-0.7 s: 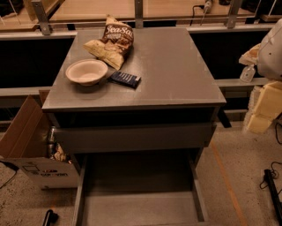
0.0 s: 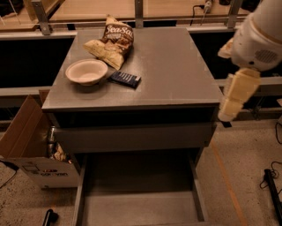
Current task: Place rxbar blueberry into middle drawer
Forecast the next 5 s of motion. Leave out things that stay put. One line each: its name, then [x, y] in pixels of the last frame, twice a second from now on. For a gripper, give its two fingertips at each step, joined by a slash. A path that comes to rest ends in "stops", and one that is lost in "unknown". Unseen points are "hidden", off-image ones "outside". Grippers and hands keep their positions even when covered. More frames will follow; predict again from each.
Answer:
dark blue rxbar snack bar: [125, 79] [125, 79] [125, 79] [125, 79] [125, 79] [125, 79] [125, 79] [124, 80] [120, 81] [117, 80] [114, 79]
robot gripper with yellow fingers: [225, 120]/[222, 113] [201, 107]/[199, 101] [178, 94]/[177, 89] [158, 93]/[158, 87] [138, 92]/[139, 85] [124, 91]/[125, 82] [121, 90]/[123, 80] [119, 88]/[121, 78] [119, 85]/[119, 78] [118, 80]/[117, 75] [118, 77]/[116, 73]

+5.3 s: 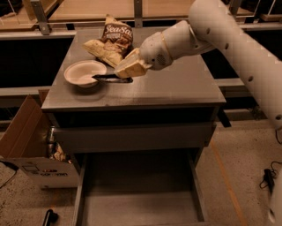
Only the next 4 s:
dark blue rxbar snack bar: [113, 79] [111, 107] [114, 123] [122, 134] [136, 155] [151, 196] [156, 210] stops
robot gripper with yellow fingers: [118, 76]/[116, 72] [118, 104]/[115, 100] [120, 119]/[118, 115] [127, 132]/[126, 128] [141, 155]/[141, 151] [154, 168]/[154, 163] [158, 173]/[158, 166] [157, 176]/[156, 165] [156, 178]/[155, 164]

